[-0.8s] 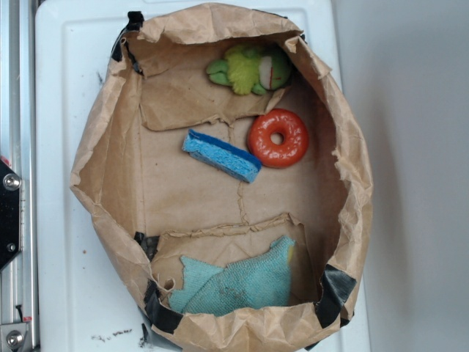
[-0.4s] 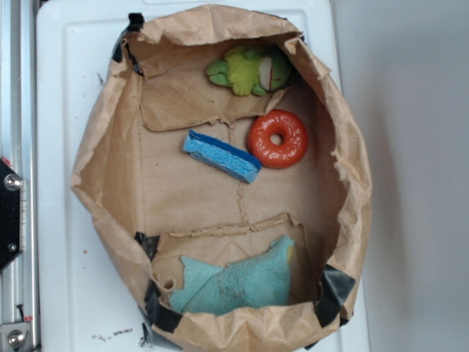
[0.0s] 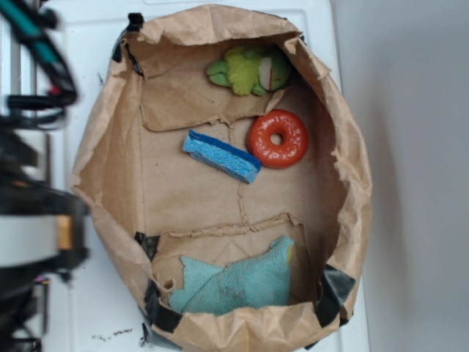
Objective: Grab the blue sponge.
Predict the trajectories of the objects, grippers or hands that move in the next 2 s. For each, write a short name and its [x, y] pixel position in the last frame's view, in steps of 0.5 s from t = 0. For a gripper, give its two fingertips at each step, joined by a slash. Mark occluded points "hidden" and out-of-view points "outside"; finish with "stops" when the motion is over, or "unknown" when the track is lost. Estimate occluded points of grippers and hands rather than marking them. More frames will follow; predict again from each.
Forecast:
black robot gripper: [67, 255]/[67, 208] [164, 156]/[183, 107] [187, 158]/[212, 109] [217, 172]/[241, 125] [250, 180]/[276, 134]

